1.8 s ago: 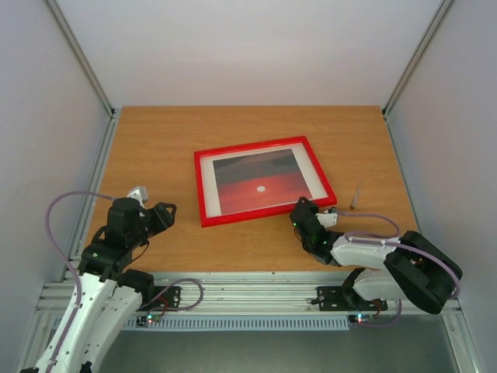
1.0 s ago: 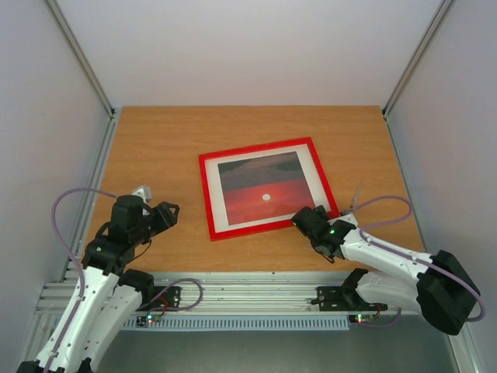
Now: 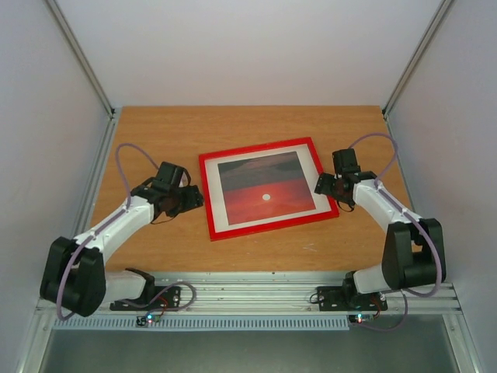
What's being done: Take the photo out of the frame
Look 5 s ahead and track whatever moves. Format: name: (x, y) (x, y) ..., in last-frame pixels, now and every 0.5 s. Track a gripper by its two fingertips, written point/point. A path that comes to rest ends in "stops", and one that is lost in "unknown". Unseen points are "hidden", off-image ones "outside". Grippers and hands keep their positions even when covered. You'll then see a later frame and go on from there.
red picture frame: (265, 186) (265, 186) (265, 186) (268, 186) (275, 184) (283, 185) (288, 180) (291, 172) (289, 171) (285, 170) (262, 171)
sunset photo: (265, 187) (265, 187) (265, 187) (268, 187) (275, 185) (282, 185) stops
white mat board: (265, 186) (265, 186) (265, 186) (268, 186) (275, 184) (283, 185) (287, 182) (290, 177) stops
robot's left gripper: (185, 205)/(203, 199) (191, 204)/(208, 199) (199, 203)/(212, 200) (206, 201)/(214, 199) (215, 195)/(222, 194) (222, 191)/(226, 191) (219, 192)/(230, 192) (217, 187)/(232, 186) (217, 178)/(231, 177) (220, 183)/(225, 184) (199, 192)/(205, 192)
robot's right gripper: (320, 191)/(344, 190) (317, 191)/(332, 189) (323, 191)/(334, 189) (323, 191)/(334, 190) (333, 195)/(341, 194) (342, 201)/(349, 200) (343, 199)/(350, 198) (343, 198)/(349, 197) (342, 196)/(348, 196) (341, 193)/(347, 192) (323, 187)/(329, 186)

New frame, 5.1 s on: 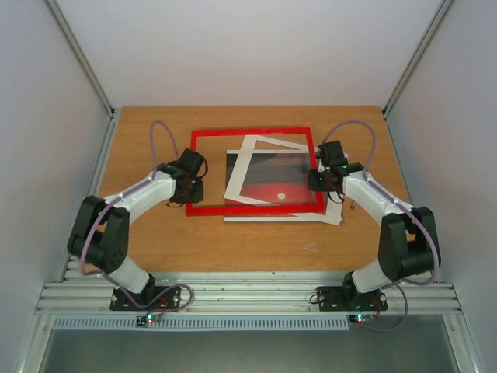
red picture frame: (253, 171) (213, 173) (193, 181) (171, 181) (153, 176) (146, 174) stops
robot's left gripper: (189, 197)/(194, 196) (158, 218)/(164, 216) (152, 235)/(157, 232) (144, 241)/(148, 237) (138, 241)/(141, 236) (140, 232)/(144, 225) (146, 229)/(153, 213) (162, 219)/(181, 203) (201, 221)/(223, 212) (211, 216)/(230, 206) (217, 208)/(232, 198)
robot's right gripper: (313, 183)/(318, 181) (274, 170)/(279, 167) (258, 170)/(263, 166) (261, 170)/(273, 161) (288, 183)/(306, 174) (294, 191)/(312, 183) (298, 193)/(317, 186) (316, 197)/(339, 196) (307, 201)/(329, 198) (273, 208)/(290, 193) (266, 215)/(281, 198)

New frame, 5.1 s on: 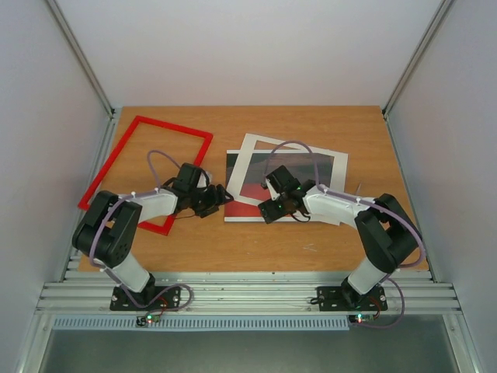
robot's left gripper: (218, 208)/(233, 199) (223, 216)/(238, 207) (222, 219)/(238, 210) (222, 221)/(238, 212) (223, 218)/(238, 210) (223, 219)/(238, 211) (225, 217)/(239, 210) (226, 216)/(239, 209) (225, 218)/(238, 209) (217, 210)/(231, 201) (218, 206)/(234, 200)
robot's right gripper: (265, 218)/(279, 201) (262, 219)/(276, 202) (263, 218)/(277, 201) (264, 218)/(278, 200) (269, 211)/(286, 193) (272, 210)/(289, 192) (272, 210)/(289, 192) (271, 210)/(288, 192) (269, 211)/(286, 193) (268, 208)/(284, 190) (309, 196)/(334, 190)

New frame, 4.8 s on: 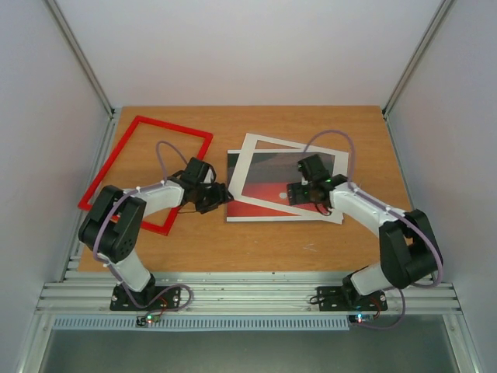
sunset photo: (284, 185) (283, 185) (283, 184) (281, 185) (277, 192) stops
white mat board: (290, 176) (290, 176) (289, 176) (288, 176) (284, 183) stops
robot's left gripper: (218, 206)/(233, 199) (219, 207)/(235, 201) (221, 208)/(238, 203) (222, 210)/(238, 205) (220, 222)/(235, 217) (215, 227)/(231, 220) (210, 210)/(224, 201) (216, 203)/(228, 195) (216, 208)/(224, 202) stops
robot's right gripper: (292, 199)/(314, 186) (320, 197)/(345, 197) (320, 203)/(344, 204) (317, 204)/(339, 205) (316, 208)/(338, 209) (313, 211)/(335, 210) (311, 210)/(333, 208) (303, 208)/(325, 204) (286, 210)/(305, 200) (274, 211)/(291, 197) (268, 213)/(285, 197)

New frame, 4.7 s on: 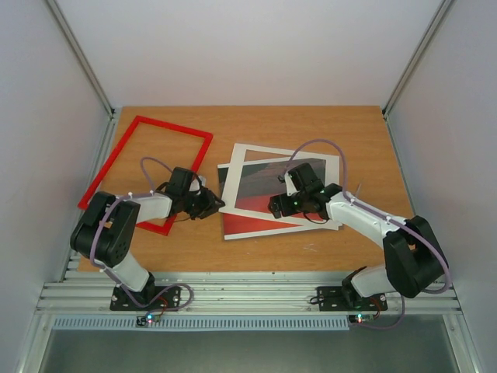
robot's left gripper: (219, 209)/(224, 204) (221, 207)/(225, 203) (223, 205)/(227, 201) (225, 205)/(229, 201) (227, 206)/(230, 202) (221, 210)/(228, 202) (213, 223)/(224, 212) (219, 234)/(230, 224) stops
robot's right gripper: (271, 212)/(288, 198) (260, 217)/(276, 197) (244, 225)/(251, 200) (241, 217)/(245, 195) (240, 209)/(241, 197) (240, 207)/(240, 202) (244, 210)/(244, 206) (244, 211)/(246, 200) (250, 226)/(255, 212) (254, 228)/(261, 215) (258, 230)/(266, 219)

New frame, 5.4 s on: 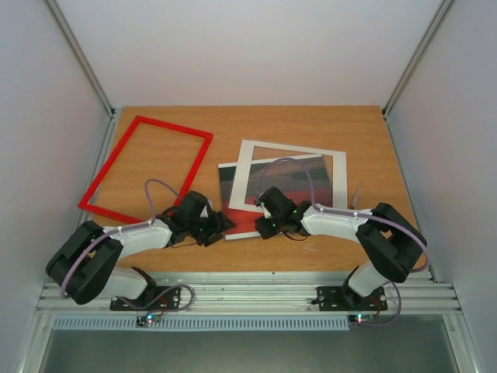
robot's left gripper: (223, 236)/(235, 226) (225, 235)/(237, 226) (213, 229)/(225, 219) (206, 235)/(217, 224) (209, 232)/(220, 222) stops
robot's right gripper: (258, 230)/(267, 220) (256, 229)/(264, 219) (245, 239)/(255, 223) (232, 242)/(240, 223) (232, 242)/(239, 223) (234, 239)/(240, 221) (233, 241)/(240, 222) (229, 240)/(237, 221) (231, 241)/(239, 223) (233, 237)/(239, 223) (236, 233)/(241, 220)

